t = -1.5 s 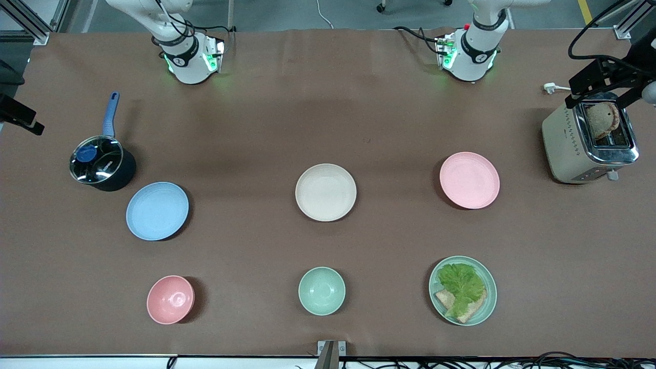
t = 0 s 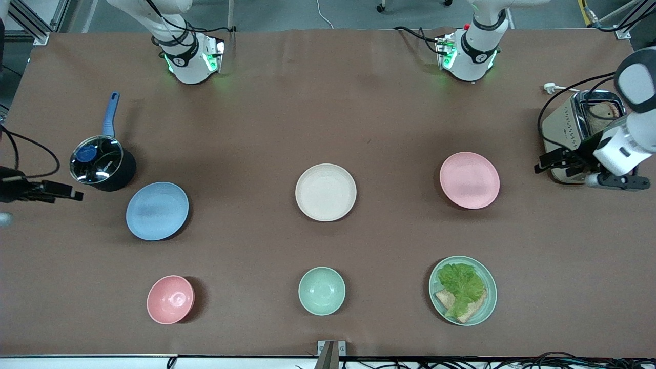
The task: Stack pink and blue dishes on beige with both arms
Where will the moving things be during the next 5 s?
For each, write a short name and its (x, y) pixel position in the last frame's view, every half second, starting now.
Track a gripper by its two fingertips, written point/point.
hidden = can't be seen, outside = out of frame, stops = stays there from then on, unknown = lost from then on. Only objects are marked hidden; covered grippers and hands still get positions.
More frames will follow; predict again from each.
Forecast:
pink plate: (469, 180) (469, 180) (469, 181) (460, 185) (403, 187) (354, 188) (335, 188) (328, 189) stops
blue plate: (158, 211) (158, 211) (158, 211) (155, 211) (137, 214) (126, 220) (166, 214) (228, 201) (268, 193) (296, 188) (325, 183)
robot's left gripper: (536, 172)/(565, 175) (503, 180)/(524, 183) (489, 181)/(501, 182) (494, 187)/(495, 187) (446, 190)/(447, 190) (375, 183)/(376, 183) (353, 184)/(355, 183) (350, 184)/(366, 182) (417, 190)/(450, 188) (497, 166)/(537, 166) (560, 117)/(606, 116)
robot's right gripper: (57, 200)/(82, 198) (101, 216)/(121, 211) (122, 217)/(138, 213) (131, 216)/(137, 215) (120, 217)/(121, 217) (82, 220)/(84, 220) (129, 217)/(131, 218) (190, 198)/(191, 199) (265, 187)/(266, 187) (298, 180)/(299, 180) (304, 179)/(305, 179)

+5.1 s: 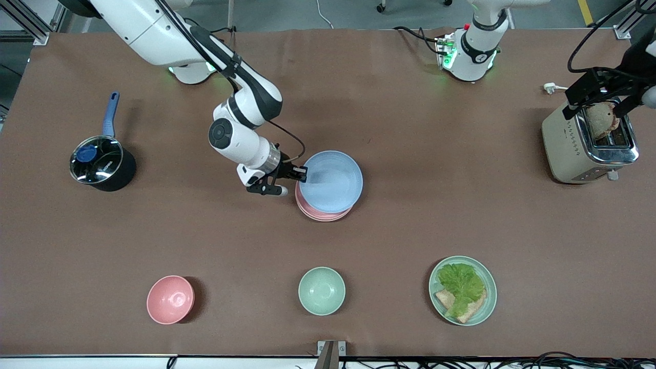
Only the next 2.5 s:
robot's right gripper: (303, 179)/(304, 179) (294, 181)/(307, 181) (238, 180)/(266, 181) (109, 166)/(140, 175) outside/(35, 136) outside/(27, 123)

